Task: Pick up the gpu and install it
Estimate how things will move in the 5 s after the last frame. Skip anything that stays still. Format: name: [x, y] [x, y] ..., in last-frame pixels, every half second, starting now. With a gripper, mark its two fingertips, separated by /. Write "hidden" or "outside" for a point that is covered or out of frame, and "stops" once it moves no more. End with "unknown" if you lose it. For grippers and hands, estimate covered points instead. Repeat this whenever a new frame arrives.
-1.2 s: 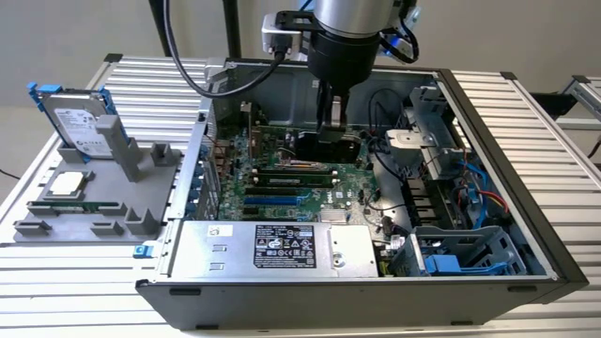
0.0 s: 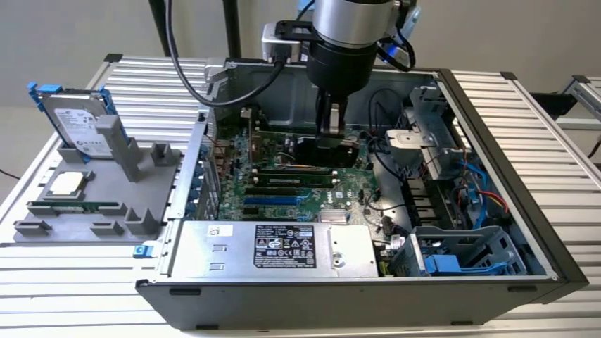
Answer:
graphics card with black cooler: [303, 150] [303, 151] [303, 151] [303, 151] [302, 152] [302, 154] [301, 156] [300, 158] stops
gripper: [319, 151]/[319, 151] [318, 151]/[318, 151] [318, 152]/[318, 152] [318, 152]/[318, 152] [318, 152]/[318, 152] [318, 154]/[318, 154] [317, 157]/[317, 157] [317, 160]/[317, 160] stops

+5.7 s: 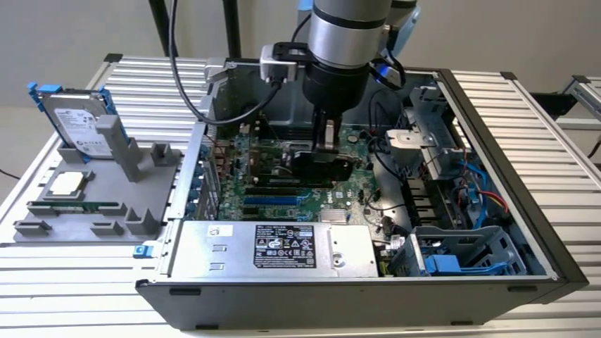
graphics card with black cooler: [297, 163] [294, 165] [292, 167] [289, 169] [287, 170] [283, 171] [280, 173] [277, 174] [274, 175] [271, 177] [268, 178]
gripper: [314, 164]/[314, 164] [312, 166]/[312, 166] [309, 167]/[309, 167] [307, 168]/[307, 168] [305, 171]/[305, 171] [301, 173]/[301, 173] [297, 174]/[297, 174] [294, 177]/[294, 177] [292, 178]/[292, 178] [289, 178]/[289, 178] [287, 179]/[287, 179]

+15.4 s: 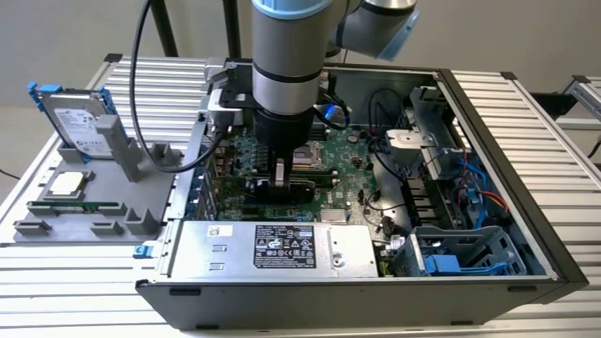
gripper: [276, 192]/[276, 192] [276, 191]/[276, 191] [276, 191]/[276, 191] [276, 193]/[276, 193] [276, 193]/[276, 193] [276, 194]/[276, 194] [277, 169]/[276, 211] [277, 169]/[276, 211] [277, 161]/[276, 204] [278, 153]/[276, 196] [277, 179]/[277, 179]

